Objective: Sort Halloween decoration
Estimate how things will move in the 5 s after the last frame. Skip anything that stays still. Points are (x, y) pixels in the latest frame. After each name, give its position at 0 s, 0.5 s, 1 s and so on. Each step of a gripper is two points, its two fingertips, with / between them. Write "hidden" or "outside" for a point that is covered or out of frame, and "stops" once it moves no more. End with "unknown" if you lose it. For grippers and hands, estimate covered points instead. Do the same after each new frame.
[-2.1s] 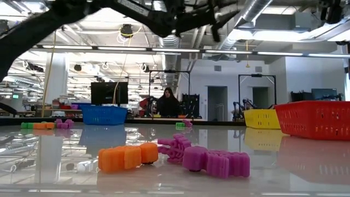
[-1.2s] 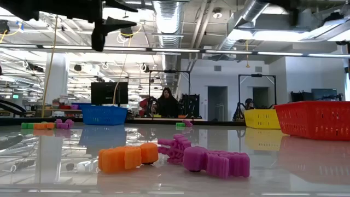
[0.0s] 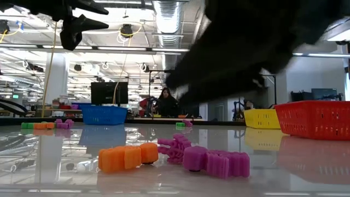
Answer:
orange skeleton toy: (129, 156) (127, 157) (122, 156) (137, 126) (164, 80) (154, 99) (142, 136) stops
purple skeleton toy: (177, 149) (173, 149) (173, 150) (194, 124) (204, 79) (183, 99) (177, 136) (191, 136) (193, 113) (184, 101) (184, 136)
purple skeleton toy: (216, 163) (209, 164) (196, 168) (191, 170) stops
robot's left gripper: (109, 25)/(109, 13) (107, 22)/(106, 10) (107, 26)/(107, 14) (108, 26)/(108, 14) (111, 18)/(111, 5) (111, 19)/(112, 7) (112, 18)/(112, 7) (112, 18)/(112, 7) (112, 14)/(113, 2) (114, 8)/outside (114, 0)/outside
robot's right gripper: (172, 72)/(182, 96) (182, 143)/(190, 151) outside/(159, 192) outside (177, 43)/(179, 47) (161, 129)/(163, 129) (173, 142)/(187, 143) (198, 155)/(208, 153) (187, 128)/(187, 128) (161, 26)/(161, 27) (170, 58)/(179, 68)

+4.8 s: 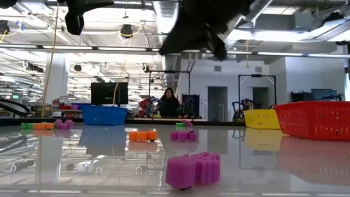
purple skeleton toy: (184, 136) (184, 136) (185, 135) (191, 136) (168, 89) (187, 58) (234, 76) (258, 92) hidden hidden hidden
robot's left gripper: (114, 0)/outside outside outside (114, 1)/outside (114, 4)/outside (114, 4)/outside (113, 11)/(114, 0) (110, 27)/(112, 17) (104, 43)/(106, 36) (94, 61)/(96, 56) (94, 62)/(95, 58)
robot's right gripper: (161, 47)/(164, 50) (158, 102)/(173, 110) (160, 162)/(181, 160) (202, 185)/(206, 184) (158, 92)/(162, 96) (169, 39)/(171, 42) (241, 79)/(243, 80) (253, 102)/(255, 102) (241, 89)/(250, 93) (216, 31)/(219, 46) (189, 53)/(190, 71)

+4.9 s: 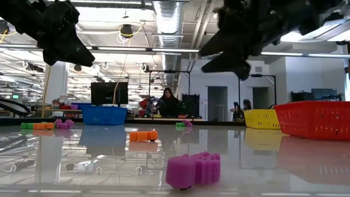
orange skeleton toy: (143, 136) (143, 136) (132, 135) (174, 99) (216, 63) hidden hidden hidden hidden hidden hidden
purple skeleton toy: (65, 125) (65, 125) (65, 125) (65, 125) (65, 125) (65, 125) (65, 125) (65, 125) (65, 125) (75, 125) (93, 126)
purple skeleton toy: (61, 124) (61, 124) (61, 124) (61, 124) (61, 124) (61, 124) (61, 124) (61, 124) (61, 124) (72, 125) (75, 125)
robot's left gripper: (94, 62)/(95, 58) (94, 62)/(95, 58) (94, 62)/(95, 58) (94, 62)/(95, 58) (97, 57)/(100, 51) (105, 48)/(108, 39) (104, 49)/(108, 42) (75, 85)/(81, 80) (67, 121)/(79, 116) (63, 132)/(77, 128) (83, 132)/(89, 130)
robot's right gripper: (198, 50)/(199, 67) (141, 81)/(144, 96) (137, 162)/(144, 164) (149, 177)/(152, 178) (198, 46)/(200, 48) (272, 70)/(274, 72) (313, 100)/(315, 101) (306, 95)/(324, 106) (285, 54)/(297, 71) (283, 20)/(290, 42) outside/(284, 22)

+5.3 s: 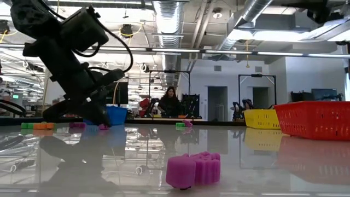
purple skeleton toy: (104, 126) hidden (241, 56) (258, 93) (250, 108) hidden hidden hidden hidden hidden hidden
purple skeleton toy: (78, 125) (78, 125) (78, 125) (78, 125) (78, 125) (78, 125) (78, 125) (78, 125) (78, 125) (78, 125) (92, 116)
robot's left gripper: (103, 132)/(104, 132) (180, 49)/(180, 49) (247, 61)/(247, 61) (258, 91)/(258, 91) (252, 101)/(255, 99) (258, 85)/(260, 82) (224, 58)/(226, 56) (136, 86)/(137, 84) (88, 115)/(90, 113) (62, 139)/(63, 137) (96, 104)/(96, 104)
robot's right gripper: outside/(278, 4) outside/(279, 1) outside outside outside outside outside outside outside outside outside

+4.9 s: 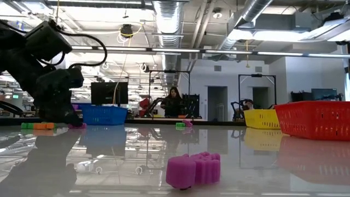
purple skeleton toy: (78, 125) (150, 77) (213, 71) (270, 94) hidden hidden hidden hidden hidden hidden hidden
robot's left gripper: (71, 131)/(71, 131) (135, 69)/(136, 69) (245, 64)/(245, 64) (270, 88)/(270, 88) (264, 100)/(264, 100) (263, 92)/(267, 84) (234, 54)/(236, 50) (159, 28)/(159, 23) (44, 46)/(44, 39) outside outside

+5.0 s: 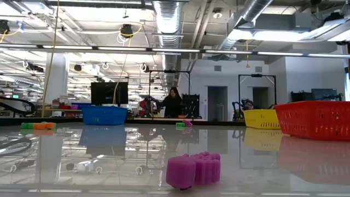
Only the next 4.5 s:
orange skeleton toy: hidden hidden (14, 67) (149, 57) (272, 61) (305, 97) hidden hidden hidden hidden
robot's left gripper: outside outside outside (164, 45)/(164, 44) (296, 47)/(296, 46) (314, 89)/(321, 77) (259, 52)/(263, 37) (142, 61)/(146, 47) (33, 73)/(50, 62) outside

